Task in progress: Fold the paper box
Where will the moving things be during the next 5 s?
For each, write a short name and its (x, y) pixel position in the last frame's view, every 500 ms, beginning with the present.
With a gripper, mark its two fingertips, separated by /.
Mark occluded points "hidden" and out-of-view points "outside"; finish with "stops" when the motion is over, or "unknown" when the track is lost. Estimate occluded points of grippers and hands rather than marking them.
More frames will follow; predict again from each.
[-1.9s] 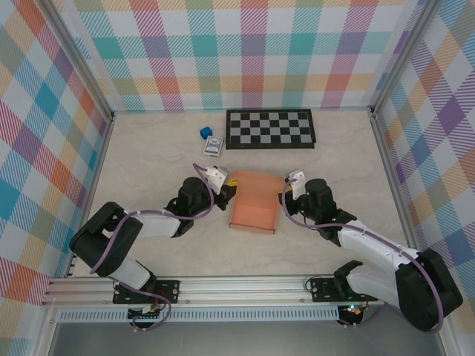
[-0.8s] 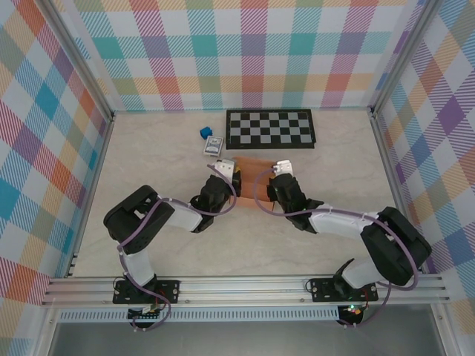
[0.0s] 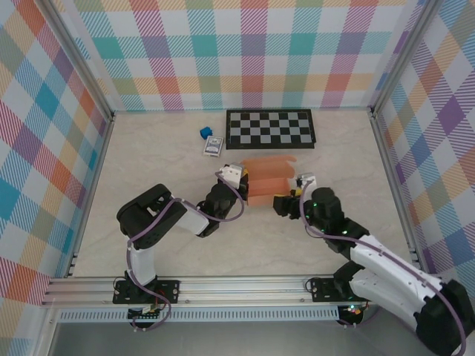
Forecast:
orange paper box: (269, 181) (269, 181) (269, 181) (268, 182) (266, 186) (269, 181) (273, 184) (276, 185) stops
robot's left gripper: (245, 170)/(245, 170) (245, 169)/(245, 169) (245, 169)/(245, 169) (247, 169)/(247, 169) (248, 169)/(248, 169) (251, 165)/(251, 165) (255, 167)/(255, 167) (258, 174)/(259, 175) (257, 175)/(258, 176) (255, 179)/(256, 179) (253, 178)/(255, 178)
robot's right gripper: (275, 196)/(291, 192) (307, 169)/(313, 175) (308, 170)/(310, 177) (295, 167)/(295, 169) (287, 181)/(288, 183) (288, 173)/(289, 175) (293, 178)/(294, 180) (301, 179)/(304, 187) (314, 174)/(315, 185) (312, 161)/(314, 179) (312, 150)/(315, 167)

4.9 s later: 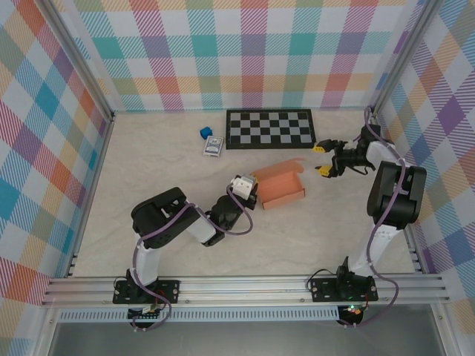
orange paper box: (279, 185) (278, 185) (276, 180) (272, 179) (268, 179) (266, 179) (266, 179) (265, 182) stops
robot's left gripper: (254, 178)/(255, 178) (253, 175)/(254, 175) (252, 166)/(255, 167) (251, 163)/(263, 169) (237, 161)/(257, 169) (199, 145)/(213, 130) (231, 161)/(239, 138) (243, 167)/(248, 144) (236, 174)/(243, 151) (240, 171)/(247, 148) (248, 173)/(255, 149)
robot's right gripper: (313, 151)/(316, 168) (300, 158)/(304, 174) (296, 159)/(299, 175) (291, 162)/(293, 174) (291, 160)/(293, 172) (298, 150)/(301, 166) (289, 153)/(292, 170) (285, 153)/(288, 170) (285, 157)/(289, 173) (285, 157)/(289, 175) (280, 165)/(285, 182)

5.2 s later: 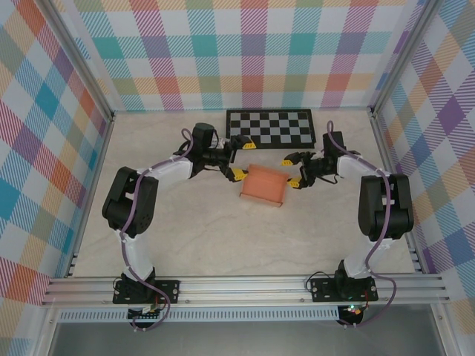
robot's left gripper: (249, 172)/(256, 149) (243, 187)/(253, 166) (233, 184)/(244, 165) (222, 167)/(234, 148) (238, 169)/(249, 149) (244, 174)/(254, 153) (244, 181)/(255, 160) (242, 187)/(256, 170) (235, 188)/(253, 175) (232, 188)/(252, 182) (223, 198)/(246, 195)
robot's right gripper: (281, 165)/(285, 180) (281, 172)/(285, 182) (281, 175)/(286, 184) (280, 172)/(286, 184) (281, 167)/(286, 181) (278, 170)/(283, 183) (279, 176)/(283, 186) (281, 185)/(286, 192) (284, 186)/(289, 193) (285, 183)/(294, 190) (286, 197)/(294, 203)

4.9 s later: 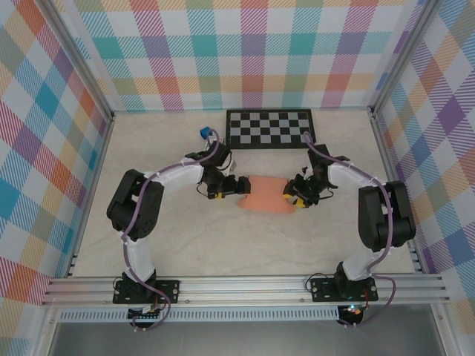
robot's left gripper: (225, 196)/(247, 194) (222, 198)/(245, 197) (218, 182)/(241, 182) (228, 175)/(249, 178) (230, 193)/(251, 198) (229, 190)/(251, 195) (228, 179)/(250, 184) (207, 170)/(230, 169) (204, 171)/(228, 171) (205, 169)/(228, 169) (216, 167)/(238, 168)
robot's right gripper: (285, 197)/(294, 203) (286, 195)/(295, 200) (290, 180)/(302, 180) (287, 191)/(299, 180) (286, 198)/(296, 191) (286, 193)/(298, 187) (280, 201)/(284, 186) (273, 209)/(272, 192) (269, 201)/(268, 192) (271, 201)/(270, 193) (271, 210)/(269, 196)

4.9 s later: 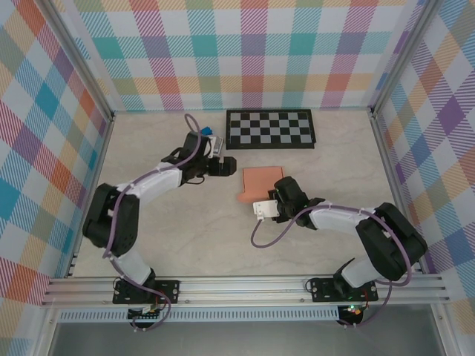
orange paper box: (264, 185) (264, 185) (263, 190) (264, 192) (264, 192) (265, 192) (265, 192) (265, 192) (265, 194) stops
robot's left gripper: (211, 165)/(233, 166) (236, 160)/(257, 167) (233, 178)/(254, 184) (226, 179)/(247, 186) (219, 172)/(242, 178) (216, 173)/(239, 178) (216, 173)/(239, 178) (216, 172)/(239, 177) (221, 172)/(239, 189) (233, 185)/(235, 214) (242, 190)/(241, 217)
robot's right gripper: (271, 209)/(269, 197) (270, 202)/(278, 180) (292, 191)/(303, 201) (283, 183)/(293, 183) (280, 186)/(287, 185) (281, 186)/(287, 186) (283, 186)/(287, 185) (283, 188)/(285, 187) (284, 190)/(286, 190) (290, 188)/(291, 189) (289, 189)/(295, 190)

